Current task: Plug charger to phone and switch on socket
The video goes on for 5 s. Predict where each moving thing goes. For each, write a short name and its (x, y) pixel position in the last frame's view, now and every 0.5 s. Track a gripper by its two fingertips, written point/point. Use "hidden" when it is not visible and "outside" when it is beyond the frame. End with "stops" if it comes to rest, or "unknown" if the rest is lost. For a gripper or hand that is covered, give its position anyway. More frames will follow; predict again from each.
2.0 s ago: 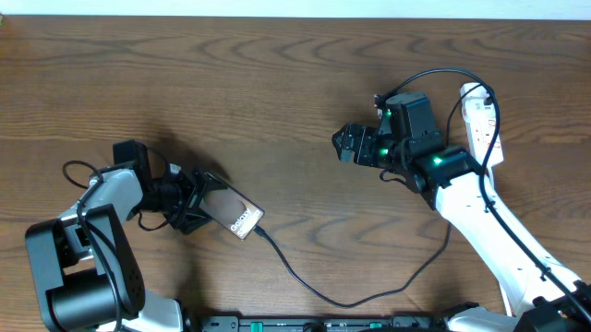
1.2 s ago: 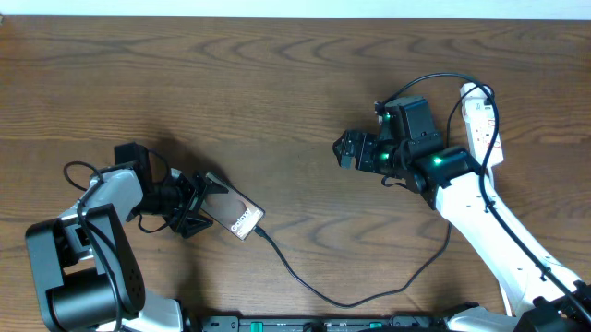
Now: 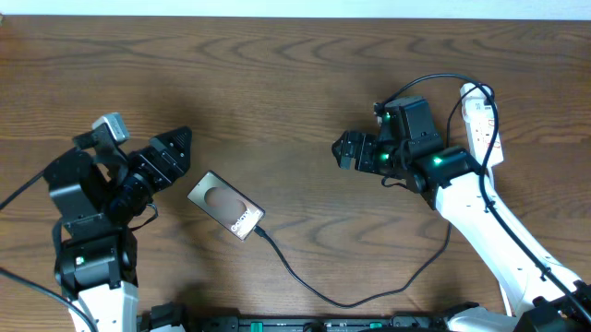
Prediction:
robot's right gripper: (335, 148)/(374, 156) (360, 119)/(402, 127) (549, 86)/(589, 117) (503, 121)/(527, 137) (498, 96)/(523, 109) (486, 90)/(513, 105) (472, 102)/(499, 119) (467, 103)/(494, 119) (466, 102)/(493, 118) stops

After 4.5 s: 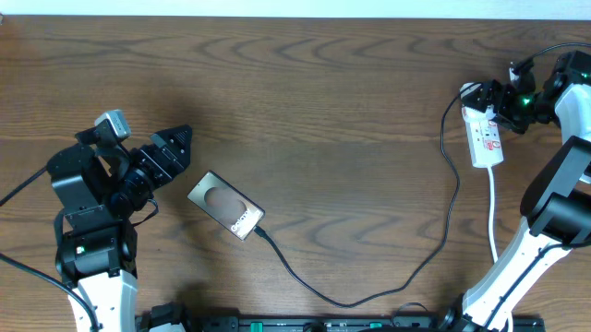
robot's right gripper: (463, 101)/(489, 118) (463, 102)/(488, 118) (462, 102)/(489, 118) (471, 107)/(498, 124) (472, 111)/(499, 130) (472, 104)/(500, 122) (465, 102)/(492, 119) (463, 102)/(490, 119) (461, 105)/(488, 121) (469, 123)/(500, 143) (503, 121)/(545, 145)

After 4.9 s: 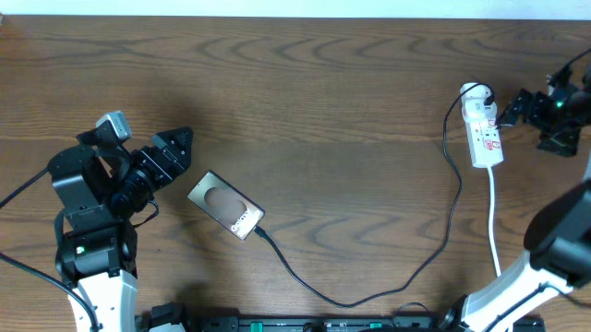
robot's left gripper: (163, 145)/(190, 129) (163, 145)/(190, 129) (163, 145)/(190, 129) (163, 152)/(190, 137) (181, 151)/(217, 155) (185, 178)/(226, 187) (164, 188)/(207, 190) stops
robot's right gripper: (499, 122)/(539, 146) (510, 109)/(554, 134) (509, 108)/(554, 132) (508, 107)/(553, 132) (508, 107)/(553, 132) (508, 107)/(552, 132) (508, 107)/(552, 132) (508, 107)/(552, 132) (508, 107)/(552, 132) (508, 107)/(552, 132) (496, 121)/(553, 134)

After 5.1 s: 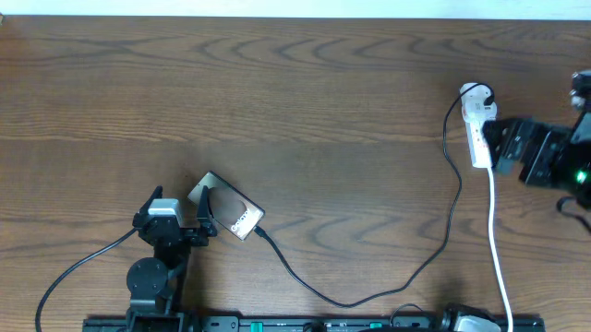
robot's right gripper: (485, 128)/(544, 136) (473, 152)/(539, 149) (424, 155)/(482, 137) (400, 193)/(451, 173) (420, 192)/(473, 185) (431, 189)/(485, 187) stops

